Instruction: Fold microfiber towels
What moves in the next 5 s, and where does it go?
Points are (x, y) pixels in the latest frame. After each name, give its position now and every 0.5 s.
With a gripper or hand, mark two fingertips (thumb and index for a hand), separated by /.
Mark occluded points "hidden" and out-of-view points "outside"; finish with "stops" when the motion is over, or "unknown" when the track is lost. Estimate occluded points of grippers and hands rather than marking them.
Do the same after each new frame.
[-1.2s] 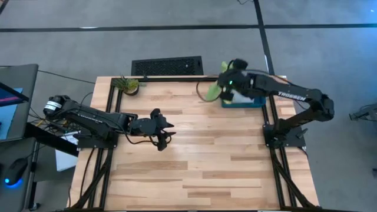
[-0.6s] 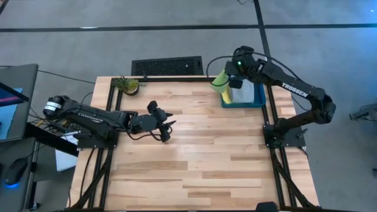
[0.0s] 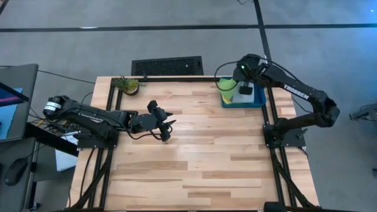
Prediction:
green microfiber towel: (230, 87) (235, 90) (237, 91) (239, 91) stops
human hand: outside outside outside outside outside outside outside (1, 175)/(11, 176) (1, 175)/(11, 173) (1, 175)/(13, 168) (1, 176)/(12, 168)
robot's left gripper: (173, 114)/(176, 120) (173, 113)/(176, 118) (173, 112)/(176, 118) (173, 112)/(176, 118) (173, 113)/(176, 119) (168, 114)/(168, 114) (152, 113)/(152, 113) (145, 115)/(145, 115) (142, 116)/(142, 116) (146, 120)/(146, 120) (146, 120)/(146, 120)
robot's right gripper: (242, 72)/(242, 72) (251, 84)/(251, 83) (252, 90)/(252, 89) (257, 87)/(258, 80) (257, 97)/(260, 88) (245, 99)/(247, 95) (250, 105)/(250, 105) (252, 110)/(252, 110) (248, 113)/(248, 113) (238, 121)/(238, 121) (237, 123)/(237, 122)

